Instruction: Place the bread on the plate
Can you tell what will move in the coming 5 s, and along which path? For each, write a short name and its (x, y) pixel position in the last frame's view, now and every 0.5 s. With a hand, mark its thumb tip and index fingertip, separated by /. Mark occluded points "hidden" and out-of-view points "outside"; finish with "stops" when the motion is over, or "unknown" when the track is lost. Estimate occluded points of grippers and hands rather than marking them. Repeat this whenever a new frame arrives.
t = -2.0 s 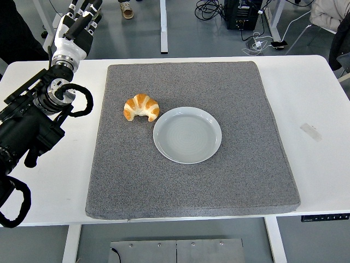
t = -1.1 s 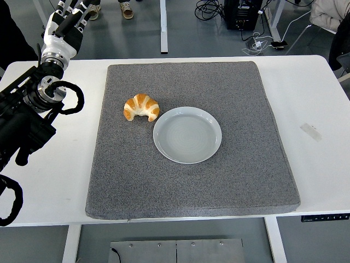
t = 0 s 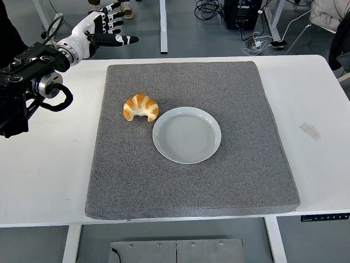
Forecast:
croissant: (141, 107) (141, 107) (141, 107) (141, 107) (141, 107) (141, 107) (141, 107) (141, 107) (141, 107) (139, 105) (135, 93)
white and black robot hand: (138, 39)/(124, 15) (148, 71)/(147, 33) (146, 93)/(157, 46) (140, 105)/(158, 61) (134, 112)/(155, 70) (135, 116)/(155, 74) (139, 119)/(157, 78) (140, 120)/(157, 84) (141, 119)/(155, 91) (137, 116)/(152, 97) (136, 102)/(148, 85)

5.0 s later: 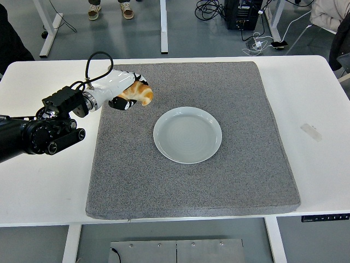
croissant: (135, 92) (131, 59) (127, 28) (129, 13) (137, 12) (164, 25) (187, 42) (197, 67) (196, 94) (191, 110) (187, 124)
white and black robot hand: (136, 101)/(148, 84) (132, 69)/(144, 51) (130, 39)/(142, 19) (132, 25)/(145, 4) (139, 24)/(153, 3) (166, 37)/(182, 15) (188, 53)/(208, 33) (197, 76)/(218, 59) (196, 102)/(217, 88) (190, 116)/(210, 104) (185, 128)/(204, 116)

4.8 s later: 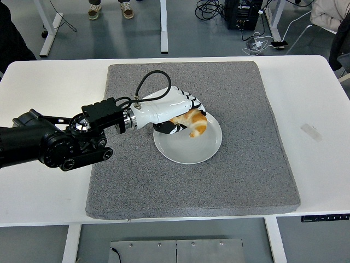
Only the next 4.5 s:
croissant: (188, 122) (185, 127) (184, 133) (186, 133) stops
white and black robot hand: (186, 127)/(206, 115) (182, 131)/(201, 119) (182, 137)/(200, 126) (182, 140)/(208, 119) (183, 141)/(214, 111) (187, 125)/(215, 82) (189, 86)/(195, 34) (166, 42)/(149, 8) (131, 14)/(107, 9) (125, 21)/(108, 19)

